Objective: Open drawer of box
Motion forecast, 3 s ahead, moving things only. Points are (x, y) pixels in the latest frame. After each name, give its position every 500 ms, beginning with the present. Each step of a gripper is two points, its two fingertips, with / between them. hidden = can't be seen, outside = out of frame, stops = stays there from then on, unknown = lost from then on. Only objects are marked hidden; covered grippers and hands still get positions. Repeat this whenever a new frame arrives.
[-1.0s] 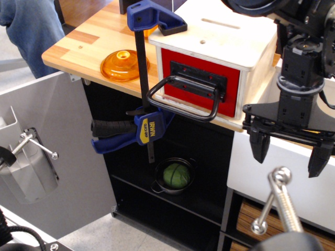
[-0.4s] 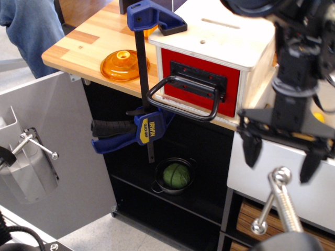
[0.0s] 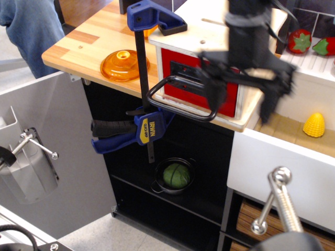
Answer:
red-fronted wooden drawer with black handle: (208, 73) (208, 73) (208, 73) (208, 73) (205, 77) (189, 97) (187, 100)
black robot gripper: (215, 111)/(264, 123) (178, 86)/(219, 98) (162, 87)/(199, 100) (161, 100)/(197, 113) (158, 111)/(194, 125) (132, 131)/(168, 148) (102, 164)/(136, 187)

